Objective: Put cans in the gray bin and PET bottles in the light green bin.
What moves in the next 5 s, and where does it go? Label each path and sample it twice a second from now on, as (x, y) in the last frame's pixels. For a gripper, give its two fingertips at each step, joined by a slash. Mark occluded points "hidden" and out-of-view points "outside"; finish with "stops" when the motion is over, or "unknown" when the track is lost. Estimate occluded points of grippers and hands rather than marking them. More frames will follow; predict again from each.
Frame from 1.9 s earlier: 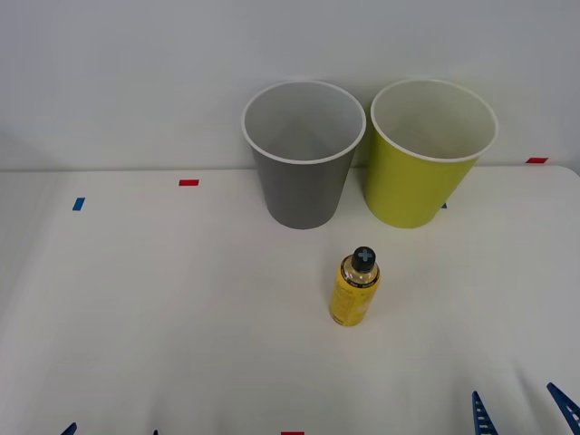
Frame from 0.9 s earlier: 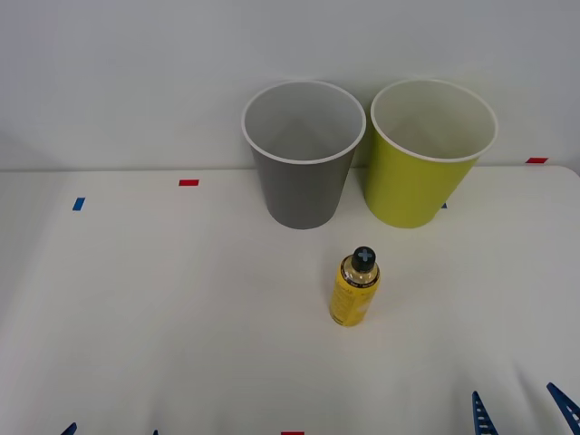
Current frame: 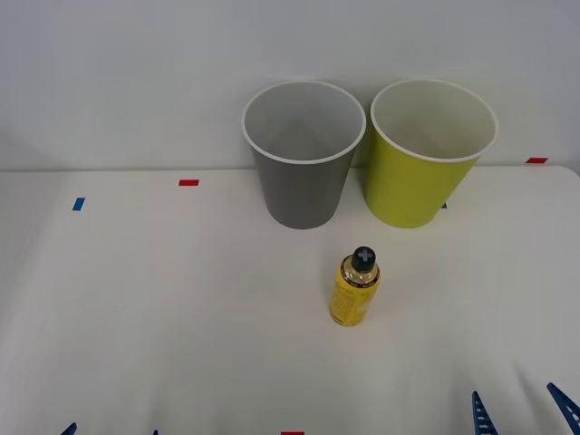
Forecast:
robot's right gripper: (478, 394)/(547, 386) (479, 394)/(547, 386) (475, 396)/(543, 389) (434, 388)/(500, 370) (365, 348)/(423, 319) (351, 330)/(409, 299) (340, 311)/(397, 284) (335, 297)/(392, 272) (329, 281)/(384, 259) (334, 269)/(365, 257) (345, 263)/(357, 259)

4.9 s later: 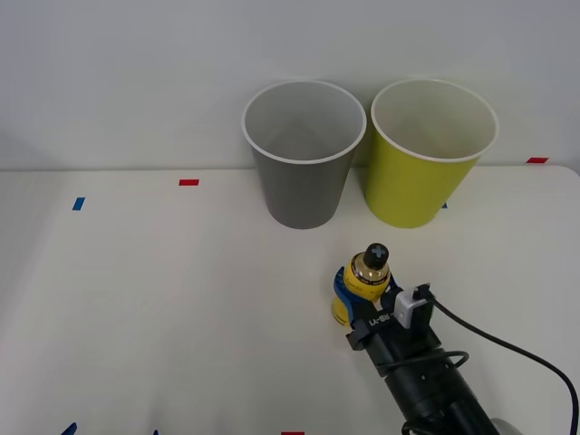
yellow PET bottle with black cap: (361, 287) (369, 274) (380, 259) (400, 235) (420, 211) (441, 173) (461, 89) (479, 37) (483, 30) (479, 39) (463, 66)
robot's right gripper: (344, 263)/(356, 259) (346, 257)/(357, 253) (361, 241)/(373, 237) (393, 222)/(408, 220) (407, 205)/(423, 206) (420, 161)/(436, 163) (451, 43)/(469, 48) (477, 1)/(493, 6) outside (472, 2)/(488, 3) (466, 19)/(482, 20)

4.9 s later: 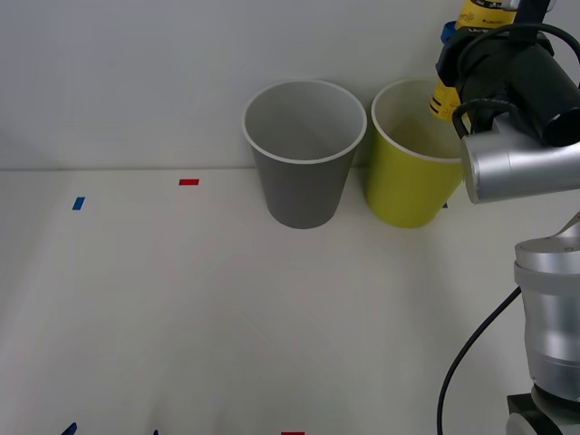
yellow PET bottle with black cap: (469, 53) (445, 103) (420, 154) (411, 177) (410, 180) (405, 180) (403, 179) (407, 180) (418, 178) stops
robot's right gripper: (463, 20)/(479, 21) (465, 11)/(492, 13) (433, 11)/(504, 24) (436, 68)/(513, 80) (447, 154)/(522, 161) (446, 196)/(518, 206) (452, 212)/(526, 218) (436, 251)/(502, 252) (447, 309)/(512, 309) (444, 359)/(514, 355) (442, 411)/(511, 405)

